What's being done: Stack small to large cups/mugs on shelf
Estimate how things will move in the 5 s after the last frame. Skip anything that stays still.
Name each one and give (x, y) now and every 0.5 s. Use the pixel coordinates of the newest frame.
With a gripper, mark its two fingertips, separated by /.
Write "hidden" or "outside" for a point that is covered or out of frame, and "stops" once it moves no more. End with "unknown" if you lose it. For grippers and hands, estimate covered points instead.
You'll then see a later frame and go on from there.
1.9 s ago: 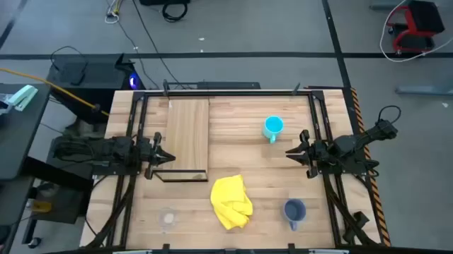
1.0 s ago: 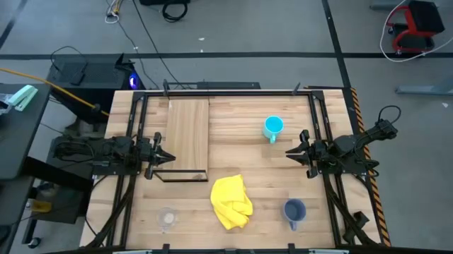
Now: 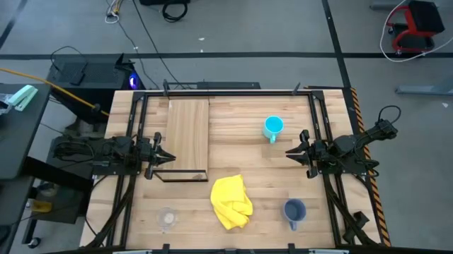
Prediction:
robot's left gripper: (176, 158)/(175, 160) (175, 157)/(175, 159) (171, 152)/(171, 153) (167, 149)/(167, 150) (166, 148)/(166, 150) (167, 149)/(167, 150) (168, 148)/(168, 150) (168, 147)/(168, 148) (170, 148)/(169, 150) stops
robot's right gripper: (286, 156)/(285, 152) (286, 156)/(285, 152) (292, 149)/(291, 146) (298, 143)/(296, 140) (303, 133)/(302, 131) (304, 109)/(306, 107) (305, 106)/(309, 105) (285, 110)/(289, 109) (279, 119)/(282, 116) (277, 121)/(281, 119) (277, 122)/(278, 121)

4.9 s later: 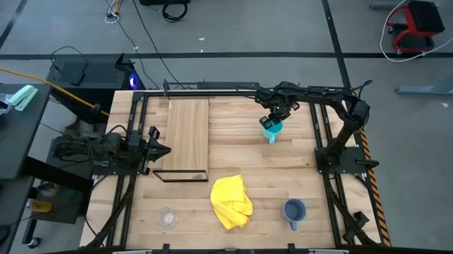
turquoise mug: (272, 129) (270, 129) (246, 129) (238, 135) (231, 141) (232, 141) (231, 140) stops
robot's left gripper: (171, 149)/(171, 151) (171, 149)/(171, 151) (171, 150)/(171, 150) (171, 150)/(171, 151) (172, 151)/(172, 151) (173, 149)/(173, 150) (173, 147)/(173, 148) (173, 143)/(173, 145) (163, 144)/(163, 146) (161, 153)/(161, 153) (143, 180)/(143, 180)
robot's right gripper: (277, 122)/(279, 121) (276, 122)/(277, 122) (251, 118)/(251, 118) (238, 134)/(238, 134) (230, 131)/(230, 131) (230, 132)/(230, 131) (227, 132)/(227, 130) (228, 125)/(227, 122) (231, 124)/(232, 120) (236, 158)/(236, 154) (246, 175)/(247, 171)

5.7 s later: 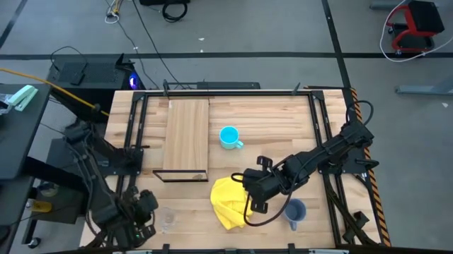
small clear cup: (167, 218) (167, 218) (167, 218) (168, 218) (178, 220) (206, 211) (231, 183) (234, 164) (232, 155) stops
robot's left gripper: (150, 212)/(151, 214) (155, 211)/(158, 216) (155, 208)/(157, 212) (158, 213)/(159, 215) (170, 220)/(170, 221) (201, 199)/(201, 199) (225, 170)/(225, 170) (231, 156)/(231, 156) (230, 146)/(230, 146) stops
robot's right gripper: (248, 190)/(249, 186) (248, 191)/(248, 187) (248, 192)/(248, 188) (248, 192)/(248, 188) (247, 191)/(248, 187) (261, 186)/(263, 182) (265, 178)/(267, 175) (269, 159)/(271, 156) (286, 164)/(288, 162) (286, 169)/(288, 167) (286, 169)/(288, 167)

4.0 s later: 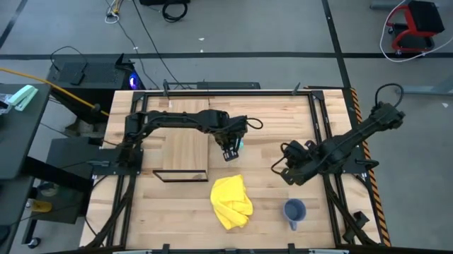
robot's left gripper: (230, 146)/(230, 146) (229, 148)/(229, 148) (229, 147)/(230, 149) (227, 146)/(229, 151) (221, 142)/(223, 149) (200, 135)/(202, 141) (168, 125)/(172, 130) (160, 126)/(163, 131) stops
robot's right gripper: (286, 164)/(288, 162) (286, 169)/(288, 167) (286, 169)/(288, 167) (285, 169)/(287, 166) (279, 172)/(281, 170) (258, 162)/(260, 160) (247, 152)/(249, 150) (239, 155)/(241, 152) (240, 152)/(242, 151) (239, 149)/(242, 149) (239, 158)/(242, 158)

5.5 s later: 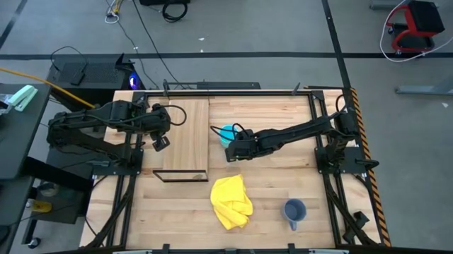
small clear cup: (232, 156) (232, 156) (231, 157) (230, 158) (228, 156) (225, 145) (222, 135) (211, 141) (203, 150) (199, 156) (197, 156)
robot's left gripper: (161, 124)/(164, 129) (161, 124)/(164, 129) (161, 124)/(164, 129) (161, 124)/(164, 129) (159, 124)/(162, 129) (155, 124)/(157, 128) (148, 118)/(150, 122) (147, 118)/(149, 121) stops
robot's right gripper: (239, 154)/(242, 153) (240, 154)/(243, 153) (240, 153)/(242, 153) (238, 155)/(238, 155) (236, 152)/(236, 152) (227, 133)/(227, 133) (221, 125)/(221, 125) (204, 132)/(204, 132) (199, 141)/(199, 141) (196, 146)/(196, 146) (196, 145)/(196, 145)

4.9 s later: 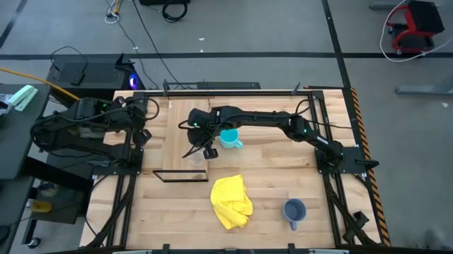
robot's left gripper: (145, 118)/(146, 120) (145, 119)/(146, 120) (145, 119)/(146, 120) (145, 119)/(146, 120) (150, 122)/(152, 125) (174, 127)/(176, 130) (183, 129)/(185, 132) (189, 133)/(192, 138) (191, 133)/(195, 138) (192, 135)/(195, 141) (189, 138)/(193, 144)
robot's right gripper: (196, 147)/(196, 147) (195, 143)/(195, 142) (194, 141)/(194, 140) (195, 142)/(194, 140) (196, 136)/(195, 133) (229, 127)/(230, 125) (253, 144)/(254, 141) (272, 157)/(273, 155) (268, 155)/(269, 153) stops

